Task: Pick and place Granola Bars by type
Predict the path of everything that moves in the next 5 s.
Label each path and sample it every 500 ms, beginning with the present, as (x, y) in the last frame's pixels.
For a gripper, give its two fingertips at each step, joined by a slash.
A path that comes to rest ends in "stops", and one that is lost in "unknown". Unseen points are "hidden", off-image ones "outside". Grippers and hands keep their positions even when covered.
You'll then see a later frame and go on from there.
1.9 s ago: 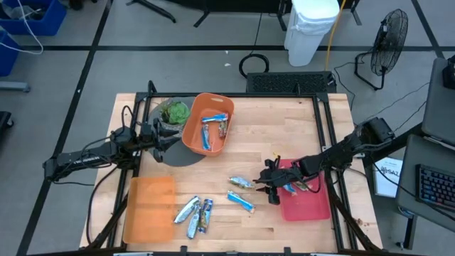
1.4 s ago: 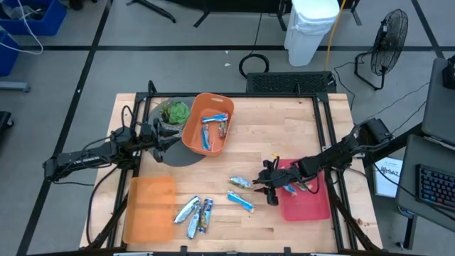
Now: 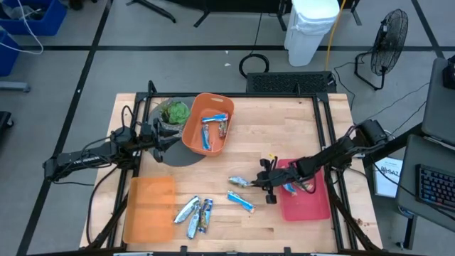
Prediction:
silver and blue granola bar: (242, 183) (244, 179) (256, 168) (270, 159) (284, 160) (295, 175) (296, 183) (295, 184) (293, 184) (290, 185) (288, 186)
robot's right gripper: (251, 185)/(251, 185) (252, 180)/(252, 180) (267, 169)/(267, 169) (281, 161)/(281, 161) (295, 161)/(295, 161) (308, 185)/(308, 185) (314, 198)/(314, 198) (313, 199)/(313, 199) (300, 184)/(300, 184) (294, 174)/(294, 172) (287, 174)/(290, 166)

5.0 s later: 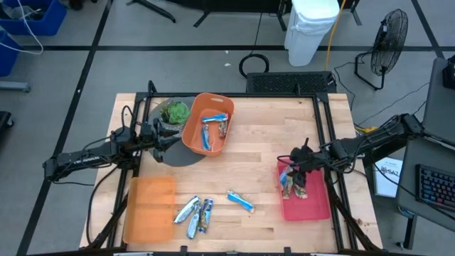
robot's right gripper: (287, 174)/(290, 166) (276, 176)/(276, 167) (270, 171)/(269, 161) (249, 180)/(249, 169) (240, 189)/(239, 179) (248, 193)/(246, 183) (252, 192)/(251, 190) (250, 195)/(250, 195) (252, 199)/(252, 199) (255, 209)/(255, 209) (253, 209)/(253, 207)

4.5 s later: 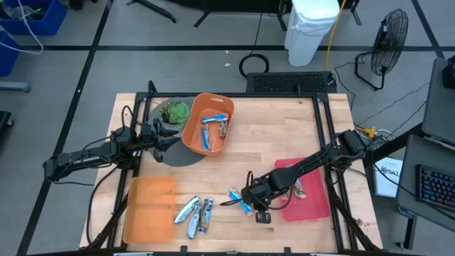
bright blue granola bar: (241, 202) (241, 202) (241, 202) (241, 203) (243, 195) (255, 175) (268, 164) (277, 162) (285, 160) (291, 165) (295, 172)
robot's right gripper: (255, 209)/(255, 209) (253, 209)/(253, 207) (248, 213)/(248, 204) (248, 208)/(248, 205) (249, 204)/(249, 204) (262, 180)/(262, 180) (277, 168)/(277, 168) (282, 164)/(282, 164) (289, 168)/(289, 168) (304, 175)/(304, 175) (309, 191)/(309, 191)

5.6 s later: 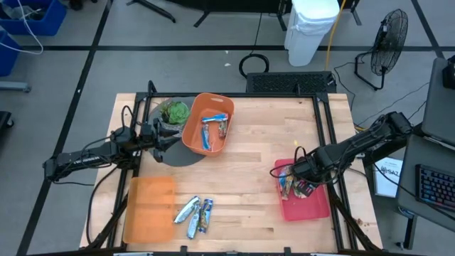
robot's right gripper: (315, 183)/(315, 183) (311, 186)/(311, 186) (311, 187)/(311, 187) (310, 191)/(312, 189) (310, 192)/(314, 187) (297, 184)/(298, 179) (276, 173)/(275, 166) (287, 161)/(287, 154) (288, 162)/(287, 156) (288, 164)/(286, 157) (286, 154)/(286, 148)

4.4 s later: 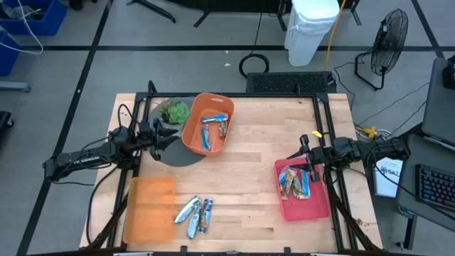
pale silver granola bar: (186, 210) (186, 210) (186, 210) (186, 210) (186, 210) (186, 210) (186, 210) (186, 210) (186, 210) (187, 209) (187, 200)
robot's left gripper: (178, 131)/(178, 137) (179, 131)/(179, 137) (190, 152)/(189, 154) (208, 166)/(208, 167) (195, 166)/(196, 166) (200, 194)/(201, 196) (198, 193)/(200, 197) (191, 191)/(195, 203) (192, 194)/(197, 204) (194, 196)/(196, 202) (202, 188)/(202, 189)
robot's right gripper: (289, 166)/(287, 159) (286, 154)/(286, 148) stops

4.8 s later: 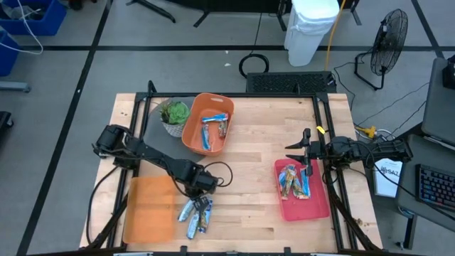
pale silver granola bar: (188, 208) (186, 188) (184, 168) (178, 172) (171, 182) (165, 192) (153, 198) (147, 205) (153, 204) (157, 201) (157, 201)
robot's left gripper: (197, 196)/(197, 197) (200, 173)/(200, 174) (192, 155)/(192, 155) (188, 151)/(188, 151) (186, 190)/(186, 190) (177, 187)/(177, 187) (156, 183)/(157, 183) (154, 193)/(155, 193) (155, 192)/(157, 193) (164, 195)/(166, 197) (198, 188)/(200, 191)

